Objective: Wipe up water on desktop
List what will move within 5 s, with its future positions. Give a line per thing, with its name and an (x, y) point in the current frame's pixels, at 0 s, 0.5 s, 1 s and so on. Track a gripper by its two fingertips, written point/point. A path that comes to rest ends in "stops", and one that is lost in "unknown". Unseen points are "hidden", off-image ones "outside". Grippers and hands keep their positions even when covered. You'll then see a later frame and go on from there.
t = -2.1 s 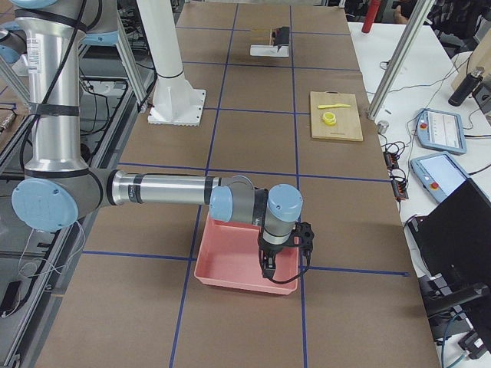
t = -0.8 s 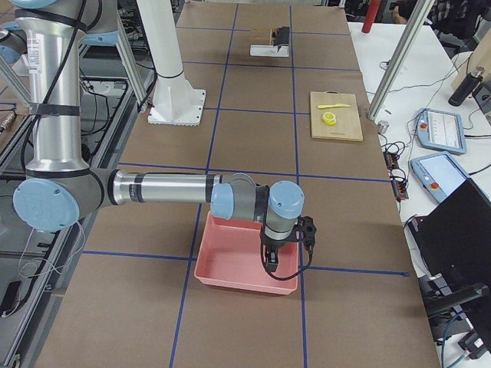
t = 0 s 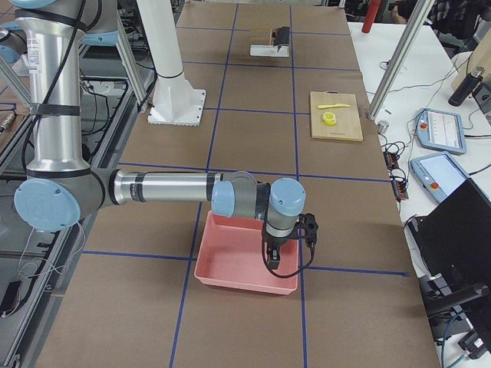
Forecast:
gray and pink cloth: (282, 37) (282, 37) (282, 37) (282, 37) (282, 37) (282, 37) (282, 37) (282, 36) (283, 34) (284, 31) (289, 30)
robot's left gripper: outside/(279, 3) outside/(279, 3) outside/(280, 2) outside/(280, 2) outside/(282, 4) (282, 15)/(286, 18) (282, 22)/(286, 27) (282, 27)/(285, 32) (284, 31)/(285, 33) (285, 28)/(286, 29) (292, 18)/(293, 18)
robot's right gripper: (270, 236)/(270, 263) (269, 236)/(270, 263) (269, 235)/(269, 263) (269, 235)/(269, 262) (270, 233)/(270, 260) (270, 233)/(271, 260) (271, 231)/(272, 258) (272, 230)/(273, 257) (273, 228)/(274, 255) (274, 227)/(275, 254) (276, 219)/(279, 246)

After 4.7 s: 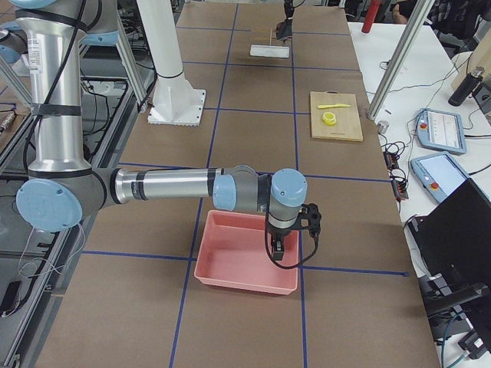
gray and pink cloth: (284, 31) (292, 30) (299, 30) (295, 47) (289, 68) (287, 83) (283, 87) (278, 91) (273, 94) stops
robot's left gripper: (287, 26)/(287, 26) (296, 15)/(297, 15) (303, 19)/(304, 19) (298, 42)/(300, 42) (290, 60)/(291, 60) (287, 72)/(288, 73) (277, 83)/(278, 83) (273, 84)/(274, 84) stops
robot's right gripper: (274, 227)/(275, 254) (278, 214)/(282, 240) (286, 180)/(293, 204) (288, 141)/(301, 161) (284, 103)/(299, 119) (273, 84)/(286, 98) (267, 82)/(280, 96) (264, 83)/(277, 96) (263, 84)/(275, 96) (265, 86)/(273, 94) (266, 87)/(272, 93)

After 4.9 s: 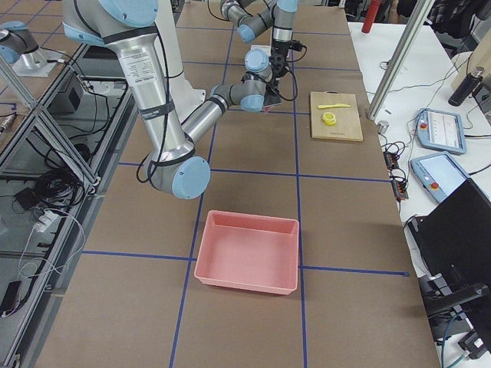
gray and pink cloth: (272, 95) (271, 94) (269, 94) (272, 111) (276, 135) (283, 166) (273, 175) (262, 164) (250, 148) (243, 141) (249, 147)
robot's left gripper: (273, 86)/(274, 87) (273, 86)/(274, 87) (271, 82)/(282, 86) (285, 61)/(298, 64) (297, 40)/(307, 42) (298, 20)/(305, 24) (297, 10)/(302, 16) (297, 7)/(302, 14) (299, 6)/(303, 13) stops
robot's right gripper: (266, 87)/(272, 93) (268, 89)/(269, 90) (268, 89)/(268, 90) (269, 103)/(270, 103) (277, 129)/(277, 129) (285, 158)/(286, 159) (275, 167)/(275, 167) (263, 160)/(263, 160) (249, 140)/(249, 141) (239, 129)/(239, 130) (251, 139)/(251, 140)

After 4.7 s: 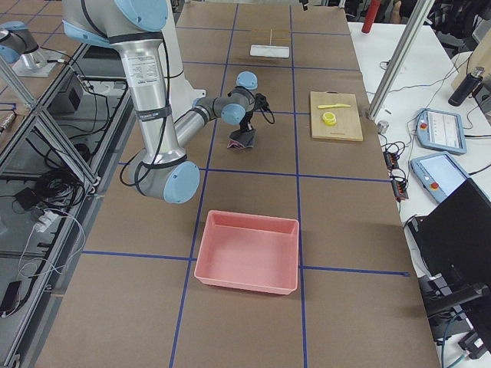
gray and pink cloth: (242, 139) (253, 151) (264, 163) (272, 171) (261, 166) (250, 160) (240, 154) (257, 158) (273, 162) (301, 158) (319, 175)
robot's right gripper: (242, 131)/(242, 132) (256, 142)/(257, 143) (271, 153)/(271, 154) (279, 167)/(280, 167) (267, 165)/(268, 166) (249, 154)/(249, 155) (240, 145)/(240, 146) (252, 147)/(253, 147) (276, 153)/(277, 154) (303, 150)/(303, 151) (326, 156)/(326, 157)

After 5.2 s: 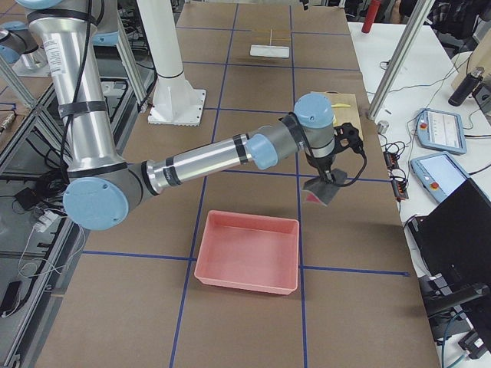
gray and pink cloth: (324, 188) (285, 221) (258, 246) (258, 249) (257, 252) stops
robot's left gripper: (300, 4)/(304, 12) (300, 4)/(304, 11) (300, 4)/(304, 11) (297, 4)/(301, 12) outside/(298, 6) outside outside/(277, 1) outside/(273, 1) stops
robot's right gripper: (323, 178)/(324, 179) (277, 230)/(278, 231) (258, 234)/(260, 237) (254, 229)/(261, 247) (260, 232)/(269, 256) (268, 225)/(274, 251) (273, 219)/(275, 247) (270, 222)/(272, 249) (270, 223)/(272, 251) (270, 233)/(271, 261) (272, 238)/(274, 266)

